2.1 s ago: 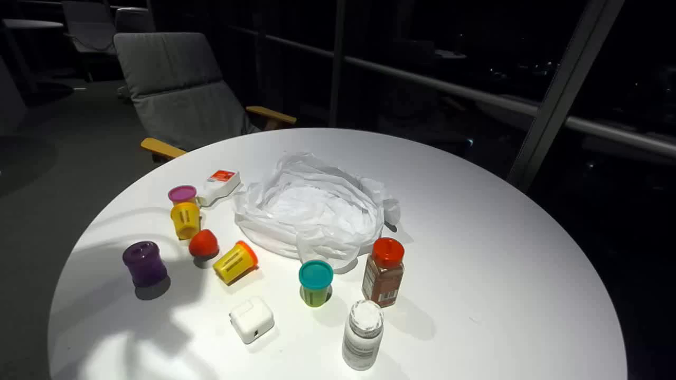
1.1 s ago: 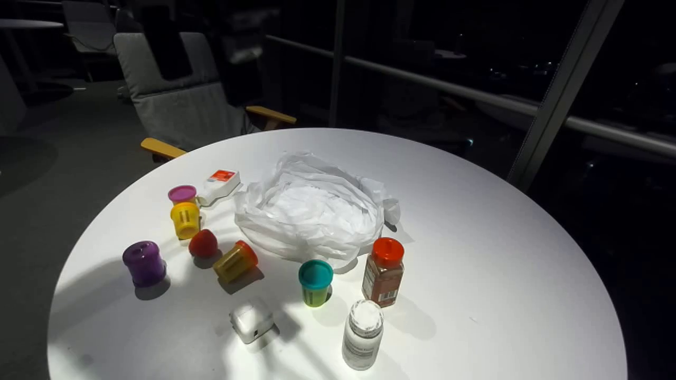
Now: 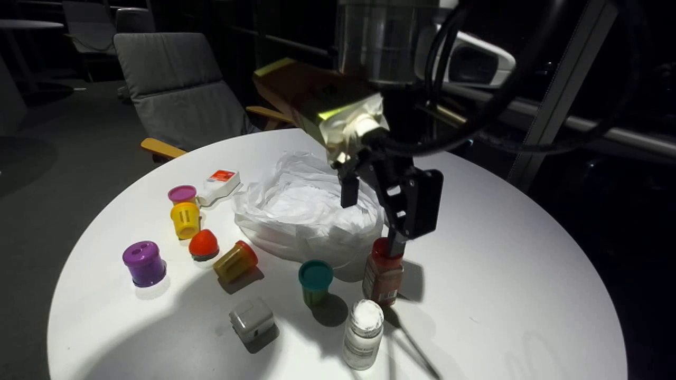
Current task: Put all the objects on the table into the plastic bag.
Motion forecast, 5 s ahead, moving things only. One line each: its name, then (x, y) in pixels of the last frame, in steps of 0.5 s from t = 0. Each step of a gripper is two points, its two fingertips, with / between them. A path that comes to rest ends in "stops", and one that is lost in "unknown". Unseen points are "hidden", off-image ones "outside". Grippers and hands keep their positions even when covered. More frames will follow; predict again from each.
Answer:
spice jar with red lid: (383, 272) (384, 273) (384, 274) (384, 264) (383, 213) (375, 173) (345, 179) (357, 191) (362, 197) (362, 203) (362, 208)
gripper: (395, 252)/(351, 209) (405, 261)/(369, 217) (404, 274)/(371, 229) (396, 274)/(379, 251) (412, 256)/(392, 234) (381, 137)/(356, 129) (350, 157)/(330, 150) (367, 181)/(349, 172) (371, 193)/(356, 181) (374, 197)/(355, 180) (387, 167)/(353, 147)

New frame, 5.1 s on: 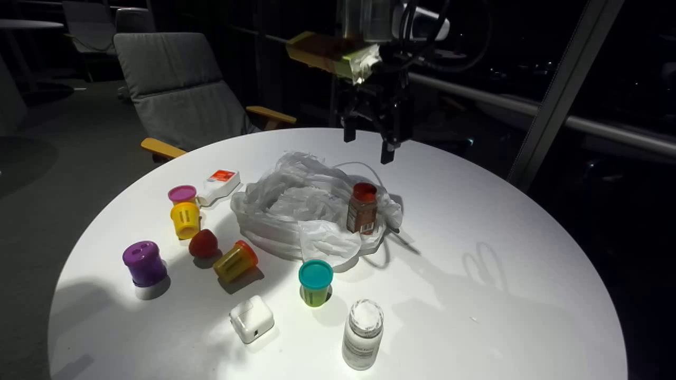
white pill bottle: (362, 335) (362, 335) (362, 335) (362, 335) (364, 336) (375, 342) (376, 307) (351, 189) (318, 163) (337, 177) (347, 189)
gripper: (387, 162)/(351, 143) (351, 171)/(294, 154) (358, 252)/(291, 230) (389, 320)/(319, 292) (404, 354)/(336, 319) (398, 346)/(359, 322) (406, 330)/(372, 310) (363, 159)/(334, 155) (329, 149)/(309, 146) (344, 171)/(328, 164) (357, 190)/(344, 181)

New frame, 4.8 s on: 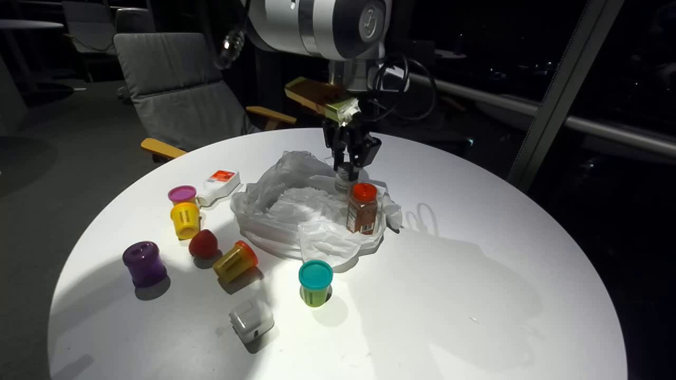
play-dough tub with teal lid: (316, 283) (316, 283) (316, 283) (316, 283) (316, 283) (316, 283) (316, 283) (316, 283) (321, 282) (320, 256) (314, 213)
gripper: (354, 180)/(340, 171) (358, 194)/(345, 184) (364, 163)/(334, 147) (352, 145)/(314, 131) (338, 209)/(294, 184) (324, 258)/(281, 230) (329, 288)/(287, 257) (338, 292)/(301, 265) (336, 289)/(312, 271) (350, 232)/(323, 218) (328, 170)/(304, 164)

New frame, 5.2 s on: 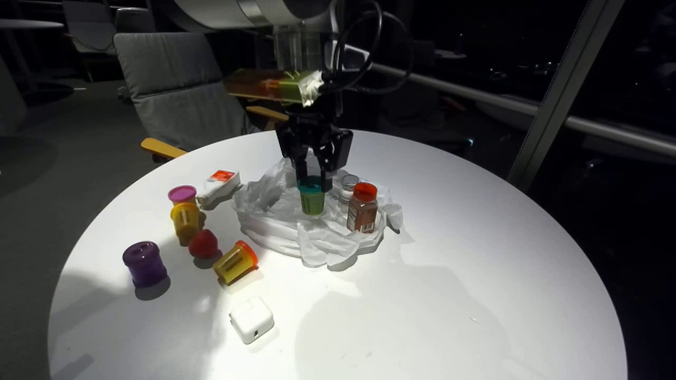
play-dough tub with teal lid: (312, 195) (316, 223) (325, 223) (329, 228) stops
yellow tub with orange lid: (236, 262) (236, 262) (236, 262) (236, 262) (236, 262) (236, 262) (236, 262) (235, 262) (238, 255) (250, 231) (261, 194)
gripper: (327, 189)/(305, 183) (329, 226)/(308, 219) (339, 222)/(320, 213) (345, 225)/(318, 212) (304, 195)/(267, 183) (239, 219)/(198, 206) (238, 250)/(196, 236) (252, 264)/(209, 250) (257, 276)/(221, 262) (260, 271)/(240, 263) (275, 204)/(254, 200)

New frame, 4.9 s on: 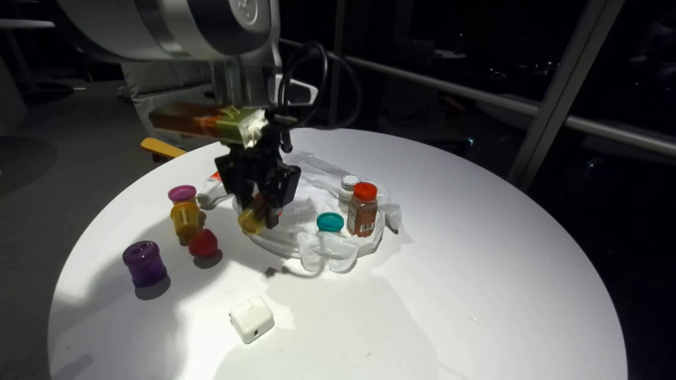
yellow tub with orange lid: (259, 213) (283, 176) (300, 171) (308, 173) (308, 190) stops
gripper: (273, 227)/(252, 221) (296, 181)/(277, 177) (318, 183)/(302, 178) (318, 184)/(303, 179) (324, 188)/(299, 180) (335, 135)/(302, 133) (323, 117)/(287, 117) (316, 146)/(281, 139) (294, 212)/(255, 199) (278, 227)/(237, 211) (277, 234)/(238, 217)

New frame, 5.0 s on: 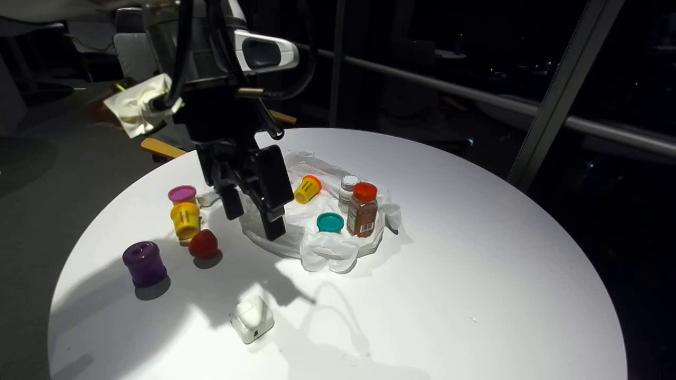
white power adapter: (251, 319) (251, 319) (251, 319) (252, 318) (256, 311) (266, 283) (287, 240) (307, 205) (317, 209) stops
gripper: (277, 234)/(238, 217) (269, 274)/(236, 251) (266, 309)/(236, 277) (260, 349)/(232, 311) (267, 332)/(251, 310) (277, 293)/(262, 276) (305, 206)/(290, 197) (314, 208)/(303, 198) (325, 207)/(311, 196) (291, 196)/(272, 184) (208, 209)/(194, 193)

